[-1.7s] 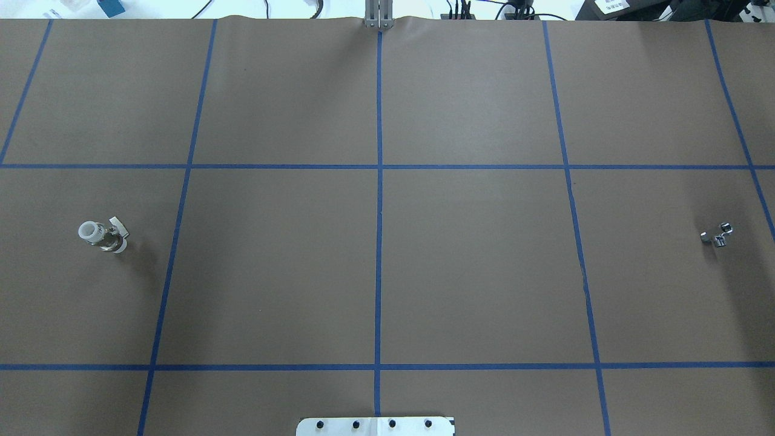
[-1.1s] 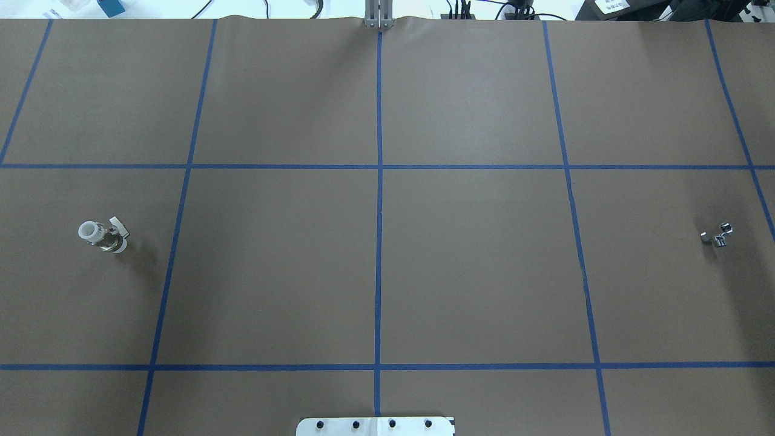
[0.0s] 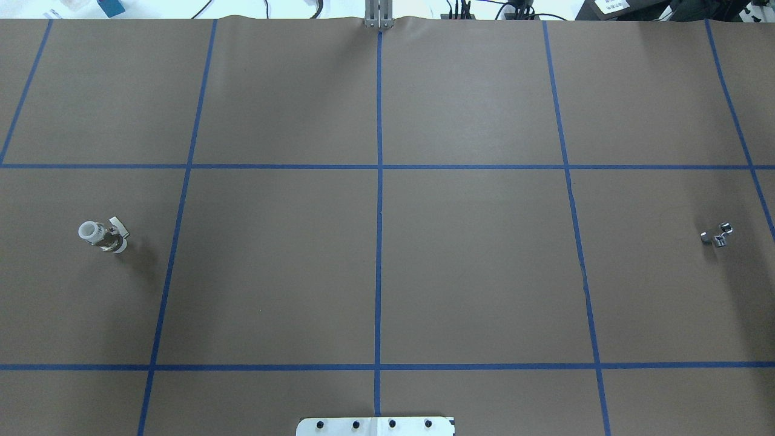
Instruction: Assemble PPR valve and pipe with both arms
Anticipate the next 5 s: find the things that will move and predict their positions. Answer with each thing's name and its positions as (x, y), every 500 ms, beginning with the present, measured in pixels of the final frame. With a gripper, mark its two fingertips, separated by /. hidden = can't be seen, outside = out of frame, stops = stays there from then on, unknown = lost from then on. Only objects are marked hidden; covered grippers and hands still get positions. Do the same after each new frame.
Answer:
white PPR valve with handle: (105, 236) (105, 236) (105, 236) (105, 236) (105, 236) (105, 236) (111, 233) (116, 230) (142, 228) (230, 230) (317, 231)
robot's left gripper: outside outside outside/(29, 211) (49, 225)/(87, 240) (63, 226)/(101, 241) (76, 224)/(114, 238) (86, 229)/(123, 243) (99, 235)/(118, 243) (121, 226)/(141, 231) (223, 228)/(246, 229) (305, 233)/(329, 232)

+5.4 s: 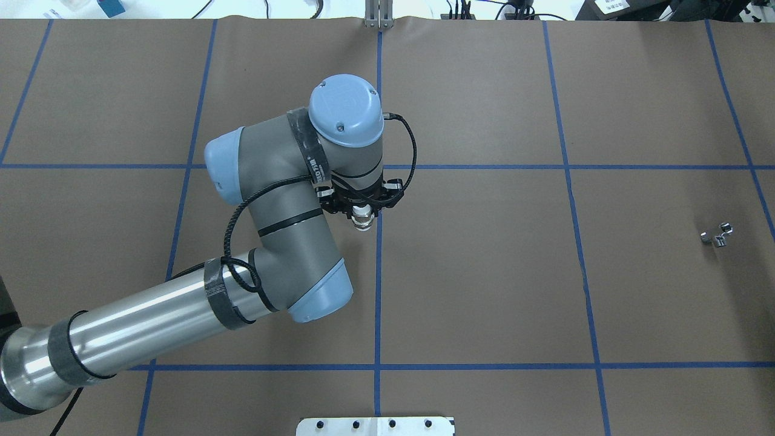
white PPR valve with handle: (361, 213) (377, 208) stops
robot's left gripper: (352, 216)/(375, 214) (370, 209)/(392, 207) (372, 209)/(393, 207) (366, 208)/(399, 205) (364, 202)/(411, 198) (291, 198)/(345, 201) (96, 153)/(149, 174) outside outside stops
robot's right gripper: outside outside outside outside outside outside outside (763, 209)/outside (733, 224)/outside (714, 234)/(756, 226) (711, 238)/(745, 231)

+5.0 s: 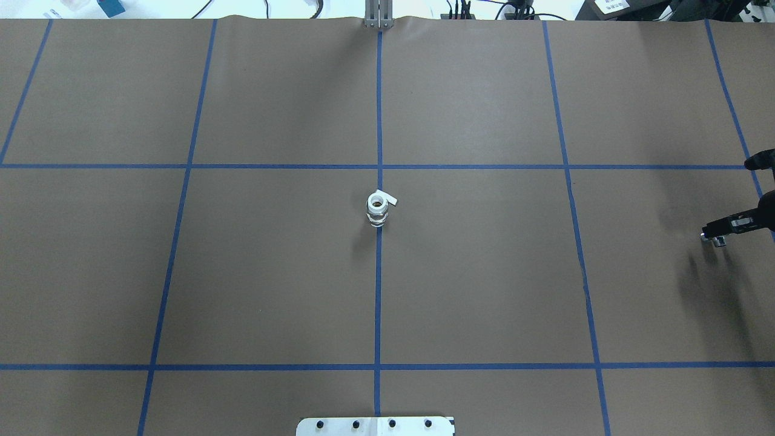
small chrome pipe fitting: (718, 235) (716, 234) (709, 231) (649, 198) (589, 166) (502, 157) (418, 169) (383, 181) (377, 193) stops
robot's right gripper: (711, 238)/(745, 231) (715, 239)/(736, 235) (713, 234)/(726, 232) (679, 207)/(690, 205) (613, 161)/(626, 163) (486, 151)/(501, 155) (399, 162)/(414, 167) (371, 180)/(386, 185) (370, 192)/(383, 197) stops

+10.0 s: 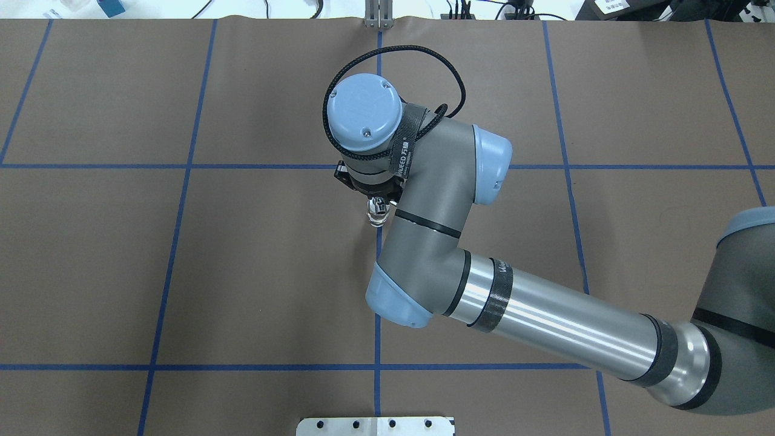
robot's right gripper: (374, 199)/(387, 203) (374, 200)/(387, 204) (371, 199)/(388, 204) (366, 197)/(393, 205) (365, 196)/(393, 205) (355, 166)/(405, 180) (442, 127)/(495, 135) (606, 121)/(660, 115) outside outside outside

